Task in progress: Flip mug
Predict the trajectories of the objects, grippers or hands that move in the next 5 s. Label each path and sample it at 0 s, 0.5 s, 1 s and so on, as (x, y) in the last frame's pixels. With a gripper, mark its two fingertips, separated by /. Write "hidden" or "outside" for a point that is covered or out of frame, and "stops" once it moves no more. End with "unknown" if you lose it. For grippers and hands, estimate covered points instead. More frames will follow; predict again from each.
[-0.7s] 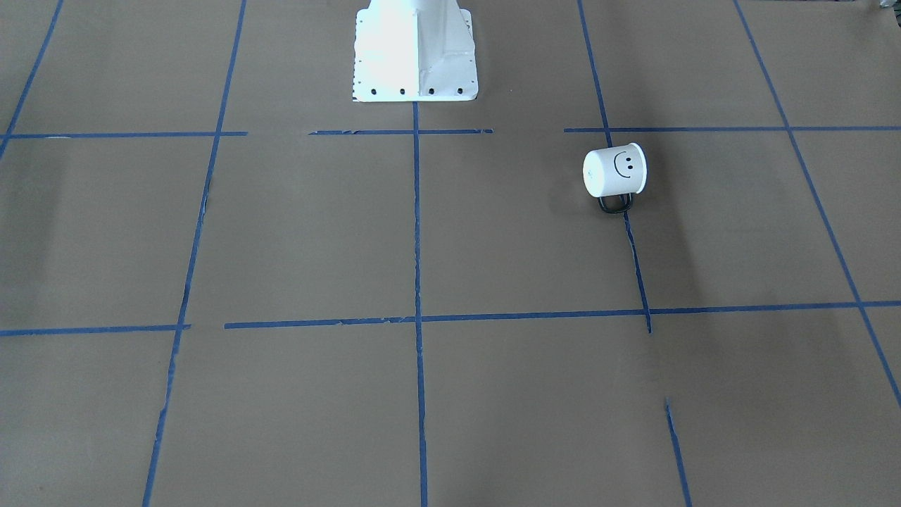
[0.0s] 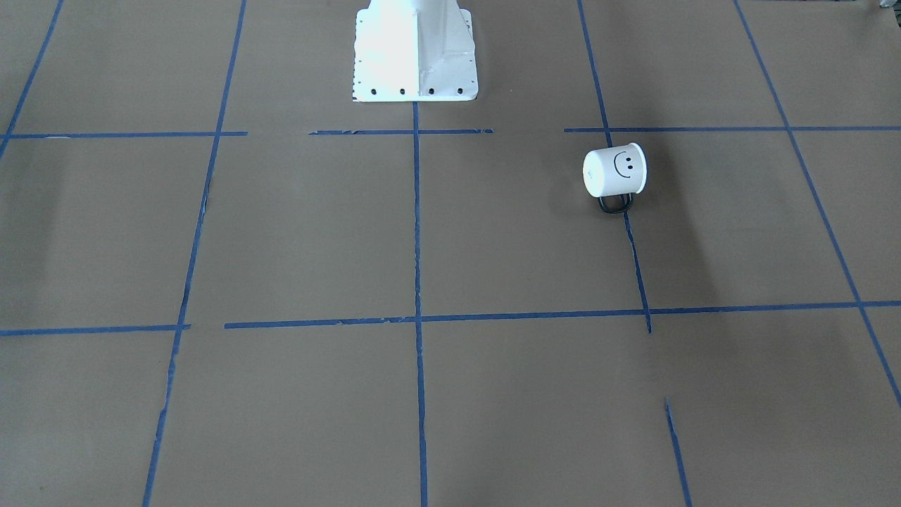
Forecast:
white smiley mug with black handle: (615, 173) (615, 173) (615, 173) (615, 173) (615, 173) (612, 173) (608, 173) (603, 173) (588, 178) (573, 183) (548, 191)
robot's left gripper: outside outside (827, 214)/(788, 217) (721, 186)/(692, 190) (678, 178)/(661, 174) (655, 171)/(648, 156) (619, 174)/(613, 157) (604, 162)/(603, 149) (589, 146)/(589, 145) (582, 152)/(581, 151) (538, 190)/(536, 190)

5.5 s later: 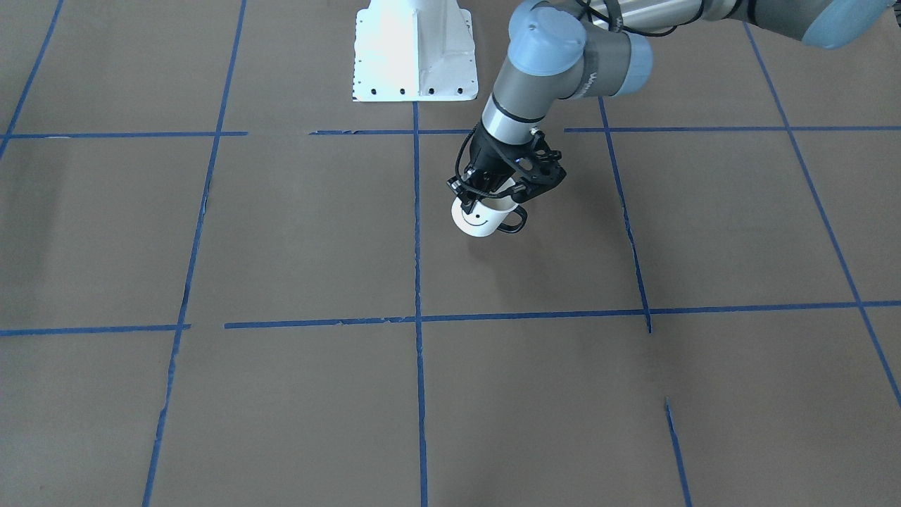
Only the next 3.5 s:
white smiley mug with black handle: (484, 211) (462, 209) (440, 207) (424, 206) stops
robot's left gripper: (470, 210)/(467, 211) (422, 221)/(419, 223) (409, 217)/(405, 220) (428, 190)/(390, 209) (537, 182)/(486, 188) (758, 202)/(700, 203) outside/(893, 177) outside

